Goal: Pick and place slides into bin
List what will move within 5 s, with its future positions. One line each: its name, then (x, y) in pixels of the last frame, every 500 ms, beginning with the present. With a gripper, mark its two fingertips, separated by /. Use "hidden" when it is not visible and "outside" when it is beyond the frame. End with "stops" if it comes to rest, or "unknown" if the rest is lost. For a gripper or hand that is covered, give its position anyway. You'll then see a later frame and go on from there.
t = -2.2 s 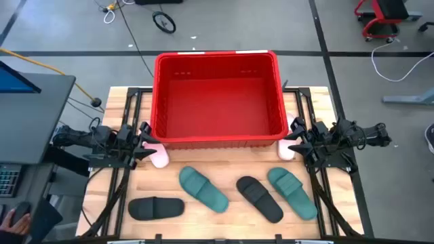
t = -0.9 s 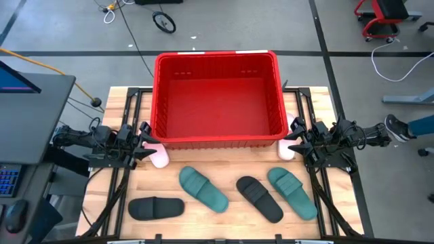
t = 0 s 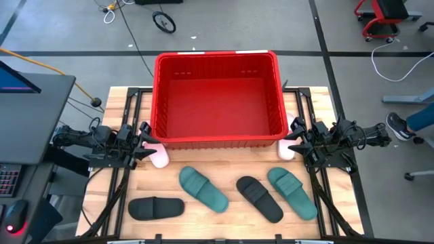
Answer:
robot's left gripper: (159, 143)/(156, 151) (159, 143)/(156, 151) (159, 143)/(156, 151) (158, 127)/(157, 135) (155, 121)/(153, 127) (128, 100)/(125, 107) (129, 92)/(129, 104) (137, 93)/(136, 105) stops
robot's right gripper: (288, 147)/(284, 138) (288, 147)/(284, 138) (288, 147)/(284, 138) (288, 147)/(284, 138) (297, 139)/(293, 129) (304, 140)/(295, 129) (275, 191)/(261, 183) (248, 214)/(242, 207) (282, 209)/(284, 200) (288, 178)/(293, 167) (286, 171)/(291, 161)

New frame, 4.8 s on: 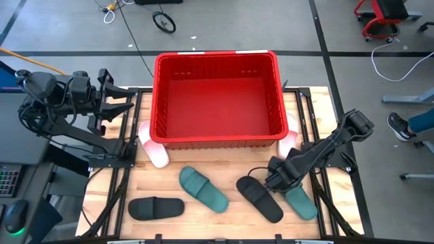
pink slide: (288, 136) (288, 136) (288, 136) (288, 136) (288, 136) (288, 136) (287, 138) (282, 153) (262, 128) (256, 100) (257, 84)
robot's left gripper: (137, 94)/(136, 105) (148, 98)/(147, 109) (151, 98)/(150, 109) (151, 98)/(150, 109) (151, 98)/(150, 109) (151, 98)/(150, 109) (151, 98)/(150, 109) (151, 98)/(150, 109) (151, 99)/(150, 109) (154, 100)/(153, 110) (164, 104)/(163, 114)
robot's right gripper: (285, 174)/(290, 164) (285, 169)/(290, 160) (285, 168)/(285, 168) (280, 172)/(280, 172) (283, 166)/(286, 159) (284, 159)/(287, 150) (284, 156)/(286, 153) (277, 169)/(278, 169) (276, 181)/(276, 180) (271, 103)/(271, 101) (249, 105)/(249, 104)

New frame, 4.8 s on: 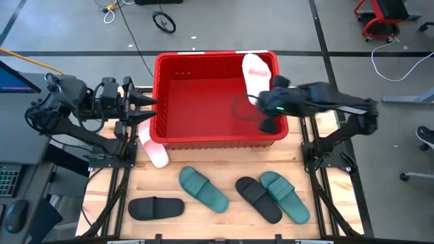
pink slide: (258, 81) (256, 88) (255, 95) stops
pink slide: (153, 144) (153, 144) (153, 144) (153, 144) (153, 144) (153, 144) (153, 144) (153, 144) (152, 143) (159, 154) (176, 169)
robot's left gripper: (160, 102)/(159, 112) (166, 105)/(165, 115) (166, 107)/(165, 116) (166, 107)/(165, 117) (150, 149)/(152, 155) (146, 170)/(151, 177) (152, 168)/(157, 173) (155, 163)/(159, 169) (158, 162)/(161, 167) (167, 178)/(167, 178) (181, 185)/(181, 186)
robot's right gripper: (258, 105)/(258, 103) (247, 108)/(247, 107) (249, 113)/(249, 110) (254, 113)/(257, 106) (258, 107)/(263, 101) (261, 110)/(266, 104) (252, 115)/(257, 108) stops

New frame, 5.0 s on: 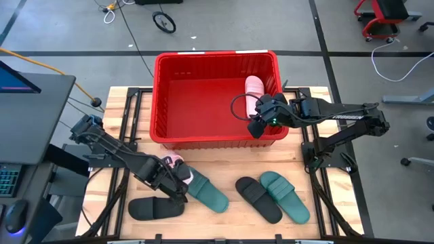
pink slide: (176, 169) (194, 154) (212, 104) (227, 98) (236, 101) stops
robot's left gripper: (181, 185)/(181, 186) (188, 173)/(188, 174) (203, 115)/(203, 115) (221, 108)/(221, 108) (234, 104)/(233, 104) (233, 98)/(231, 104) (234, 100)/(233, 107) (211, 110)/(213, 116) (210, 138)/(211, 143) (204, 173)/(205, 178) (206, 196)/(208, 202)
robot's right gripper: (250, 116)/(255, 110) (249, 119)/(254, 114) (248, 132)/(253, 125) (249, 125)/(254, 121) (255, 125)/(261, 120) (255, 125)/(261, 120) (255, 125)/(261, 120) (256, 152)/(261, 147) (262, 190)/(267, 186) (266, 201)/(266, 193) (263, 199)/(262, 192)

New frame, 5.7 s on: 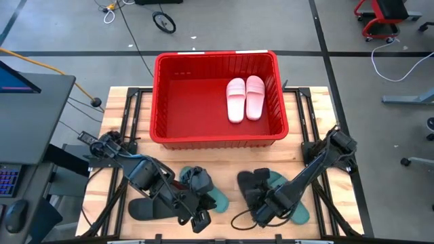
black slide: (255, 195) (247, 167) (237, 141) (226, 118) (216, 97) (217, 99) stops
robot's left gripper: (214, 203)/(216, 207) (215, 208)/(215, 208) (212, 188)/(212, 189) (195, 150)/(195, 151) (192, 141)/(192, 143) (192, 131)/(192, 133) (192, 131)/(192, 131) (190, 134)/(190, 136) (179, 174)/(181, 177) (176, 217)/(180, 221) (145, 218)/(153, 220)
robot's right gripper: (255, 189)/(255, 188) (256, 184)/(256, 183) (241, 115)/(241, 115) (216, 97)/(216, 97) (221, 88)/(221, 88) (222, 89)/(224, 87) (221, 92)/(226, 86) (221, 91)/(226, 85) (238, 116)/(241, 109) (239, 149)/(239, 140) (241, 157)/(240, 147)

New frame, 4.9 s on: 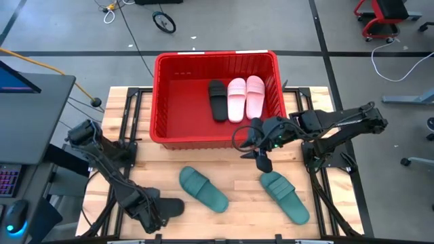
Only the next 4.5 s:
black slide: (156, 208) (160, 206) (157, 197) (155, 190) (162, 192) (180, 198) (197, 204) (197, 138) (196, 96) (195, 91)
robot's left gripper: (147, 220)/(155, 222) (149, 215)/(157, 217) (149, 202)/(157, 202) (145, 192)/(148, 193) (148, 193)/(148, 193) (162, 196)/(162, 196) (185, 195)/(185, 195) (198, 130)/(198, 130) (183, 80)/(183, 80) (186, 84)/(186, 84)

